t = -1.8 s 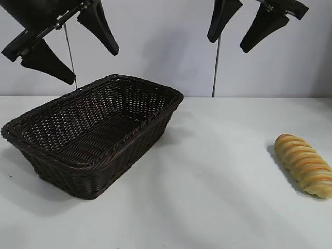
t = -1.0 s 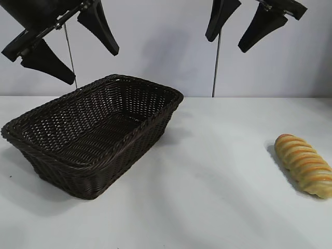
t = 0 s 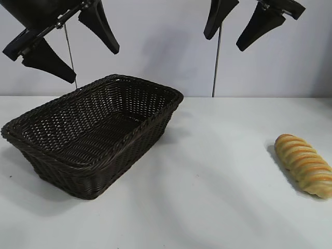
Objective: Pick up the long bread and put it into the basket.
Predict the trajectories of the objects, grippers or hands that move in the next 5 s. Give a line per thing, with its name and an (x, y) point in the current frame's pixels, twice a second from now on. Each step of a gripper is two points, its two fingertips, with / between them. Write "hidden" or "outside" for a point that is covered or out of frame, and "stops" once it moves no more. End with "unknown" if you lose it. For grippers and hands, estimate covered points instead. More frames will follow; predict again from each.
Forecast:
dark wicker basket: (93, 135) (93, 135) (93, 135) (93, 135) (93, 135) (93, 135) (93, 135) (93, 135) (94, 135) (101, 135) (109, 133)
left gripper: (73, 81)/(117, 52) (53, 97)/(101, 66) (33, 113)/(85, 80) (13, 129)/(69, 94) (1, 131)/(51, 98) (0, 154)/(44, 120) (0, 155)/(51, 119) (6, 169)/(57, 128) (26, 182)/(67, 144) (40, 174)/(57, 151) (49, 164)/(53, 154)

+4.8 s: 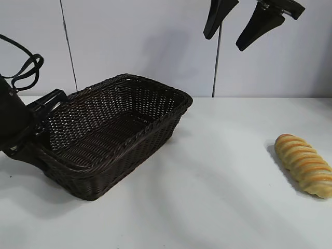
dark wicker basket: (104, 135) (115, 129) (126, 124) (122, 113) (109, 98) (105, 99) (110, 96) (120, 108) (114, 126) (113, 127) (116, 133)
left gripper: (48, 169)/(51, 156) (50, 157)/(55, 151) (52, 145)/(58, 146) (44, 128)/(51, 128) (29, 107)/(37, 102) (25, 103)/(32, 97) (30, 103)/(38, 98) (50, 115)/(58, 111) (50, 128)/(58, 125) (49, 129)/(56, 127) (52, 136)/(60, 133)

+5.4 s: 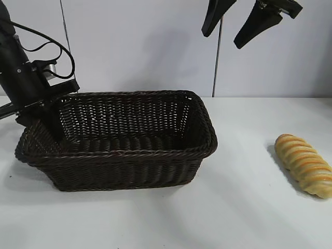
left gripper: (53, 144)/(61, 141) (31, 131)/(78, 122) (29, 94)/(71, 78) (58, 85)/(101, 64) (61, 79)/(104, 57) stops
right gripper: (205, 35)/(238, 47) (205, 35)/(238, 47) (205, 35)/(238, 47) (205, 35)/(238, 47) (207, 36)/(239, 48) (225, 44)/(259, 51) (262, 49)/(297, 53) (284, 76)/(324, 78) (295, 131)/(331, 131) (292, 155)/(331, 153) (293, 154)/(326, 153)

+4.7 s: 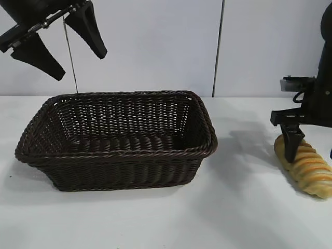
long ridged bread: (305, 165) (305, 154) (306, 130) (303, 78) (278, 73) (221, 77) (175, 85) (164, 106) (154, 127) (148, 139) (147, 139)
right gripper: (290, 162)/(331, 160) (296, 149)/(321, 147) (301, 123)/(313, 123) (298, 72)/(311, 70) (272, 66)/(284, 65) (215, 71)/(227, 69) (170, 76)/(184, 74) (159, 84)/(182, 84) (148, 93)/(181, 94) (155, 83)/(192, 86) (183, 48)/(220, 55)

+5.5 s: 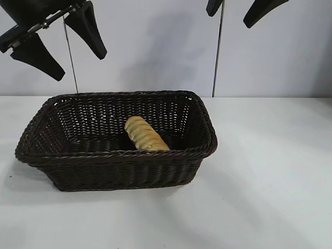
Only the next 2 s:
right gripper: (210, 15)/(247, 26) (210, 18)/(247, 29) (211, 28)/(248, 39) (216, 57)/(253, 64) (216, 57)/(253, 64)

